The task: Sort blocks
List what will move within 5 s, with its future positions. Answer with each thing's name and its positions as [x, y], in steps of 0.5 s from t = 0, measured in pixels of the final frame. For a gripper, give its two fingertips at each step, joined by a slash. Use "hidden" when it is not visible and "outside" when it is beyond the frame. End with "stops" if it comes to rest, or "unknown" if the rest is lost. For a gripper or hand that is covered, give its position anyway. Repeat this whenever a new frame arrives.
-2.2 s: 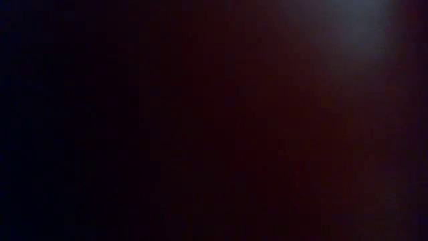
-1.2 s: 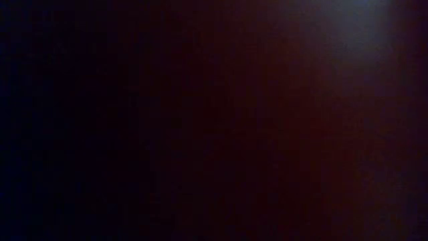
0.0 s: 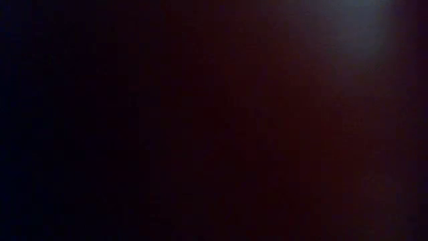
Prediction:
red ribbed plastic bin: [214, 120] [214, 120] [214, 120] [214, 120] [214, 120] [214, 120] [214, 120] [214, 120] [214, 120] [197, 120] [174, 120]

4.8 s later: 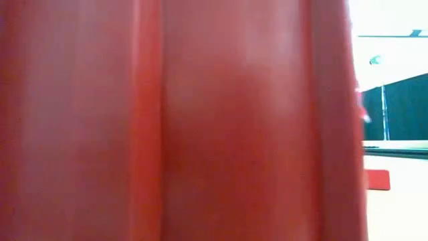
red ribbed plastic bin: [179, 120] [173, 120] [170, 120] [165, 120] [170, 120] stops
black robot gripper: outside outside outside outside outside outside [311, 109]/[300, 112] [322, 128]/[308, 127] [332, 146]/[316, 142] [341, 160]/[321, 154] [347, 165]/[320, 159]

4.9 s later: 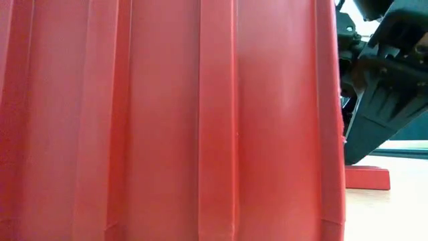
flat red block: [356, 179] [355, 178] [355, 177] [357, 176] [364, 175] [393, 171] [400, 155] [384, 110] [371, 75] hidden hidden
black robot gripper: [347, 164]/[320, 158] [349, 171]/[324, 163] [350, 179]/[328, 167] [357, 181]/[340, 171] [371, 183]/[356, 174] [408, 178]/[390, 171] [420, 160]/[406, 156] [397, 111]/[388, 112] [379, 72]/[374, 78] outside outside

